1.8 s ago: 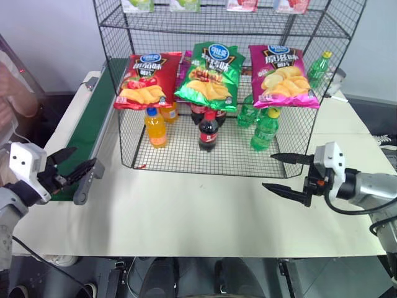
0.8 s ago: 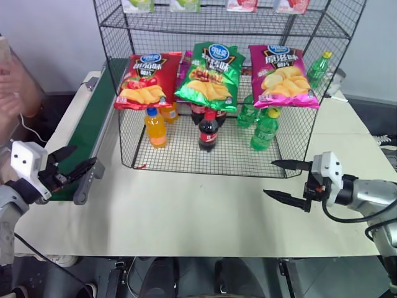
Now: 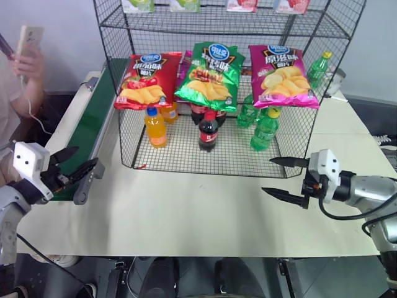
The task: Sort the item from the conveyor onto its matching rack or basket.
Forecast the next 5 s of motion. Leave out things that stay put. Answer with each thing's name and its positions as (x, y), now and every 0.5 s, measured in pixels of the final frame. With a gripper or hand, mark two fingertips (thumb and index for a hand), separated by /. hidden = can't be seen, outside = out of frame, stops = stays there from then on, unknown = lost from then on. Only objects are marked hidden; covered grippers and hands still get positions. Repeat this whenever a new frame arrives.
green chip bag: (212, 76) (212, 76) (136, 62) (61, 47) (38, 58) (60, 62) (105, 65) (122, 73) (114, 81) (102, 94) (91, 109)
white smartphone: (29, 50) (35, 43) hidden hidden (27, 51) (27, 49) (17, 41) (12, 40) (11, 46) hidden hidden
left gripper: (79, 147)/(99, 158) (79, 143)/(99, 154) (81, 144)/(101, 155) (84, 145)/(103, 157) (85, 146)/(104, 158) (83, 144)/(102, 157) (80, 143)/(98, 155) (76, 143)/(95, 156) (71, 145)/(92, 158) (62, 148)/(84, 166) (42, 161)/(63, 180)
right gripper: (269, 160)/(261, 188) (269, 158)/(261, 186) (269, 158)/(261, 186) (269, 159)/(261, 187) (267, 159)/(259, 187) (265, 159)/(257, 187) (264, 158)/(256, 186) (260, 158)/(253, 186) (254, 157)/(248, 186) (232, 156)/(229, 187) (215, 152)/(213, 184)
hand on the left: outside (188, 73)/(204, 55) (120, 63)/(129, 45) (53, 53)/(55, 36) (33, 51)/(34, 33) (49, 38)/(58, 33) (92, 49)/(101, 54) (112, 67)/(118, 66) (103, 73)/(110, 63) (54, 112)/(59, 112) (34, 129)/(38, 133)
hand on the right: (12, 56)/(26, 47) (27, 55)/(35, 47) outside outside outside (17, 48)/(44, 35) (7, 41)/(27, 43) (2, 39)/(17, 50) (1, 43)/(16, 54) outside outside

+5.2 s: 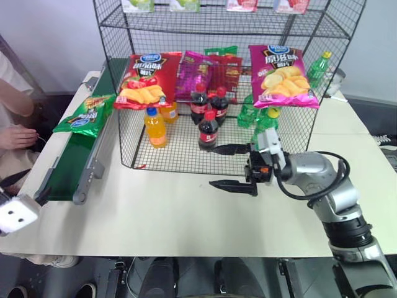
green chip bag: (87, 115) (78, 133) (69, 149) (63, 163) (58, 173) (69, 179) (117, 179) (165, 172) (181, 172) (186, 172) (195, 145)
left gripper: (31, 169)/(51, 188) (27, 176)/(45, 198) (32, 178)/(47, 195) (38, 180)/(50, 191) (42, 182)/(53, 187) (50, 180)/(61, 183) (91, 174)/(104, 177) (136, 167)/(148, 169) (151, 164)/(164, 166) (152, 165)/(161, 169) (134, 155)/(134, 166)
right gripper: (209, 150)/(208, 183) (206, 160)/(207, 194) (207, 161)/(208, 194) (209, 161)/(210, 194) (211, 160)/(211, 193) (214, 157)/(214, 187) (219, 162)/(225, 187) (226, 163)/(228, 189) (220, 167)/(219, 197) (208, 175)/(205, 185) (209, 154)/(208, 165)
hand on the left: (34, 130)/(38, 134) (22, 135)/(27, 139) outside outside outside outside outside outside outside outside outside
hand on the right: outside (3, 93)/(2, 106) (5, 95)/(6, 107) (8, 96)/(10, 106) (11, 96)/(14, 106) stops

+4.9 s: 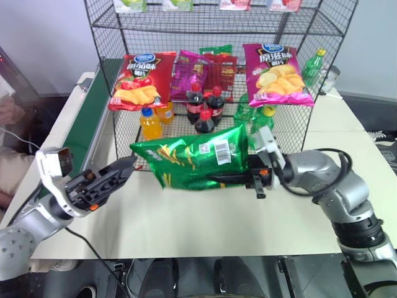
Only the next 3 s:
green chip bag: (195, 159) (195, 91) (202, 82) (209, 73) (210, 68) (206, 71) (205, 72)
left gripper: (138, 156)/(135, 168) (118, 148)/(130, 161) (123, 143)/(139, 158) (128, 138)/(148, 154) (131, 137)/(154, 153) (132, 139)/(155, 156) (133, 142)/(155, 160)
right gripper: (207, 167)/(207, 178) (217, 101)/(214, 115) (220, 90)/(214, 104) (223, 79)/(214, 94) (222, 66)/(210, 84) (212, 62)/(196, 89) (208, 60)/(189, 91)

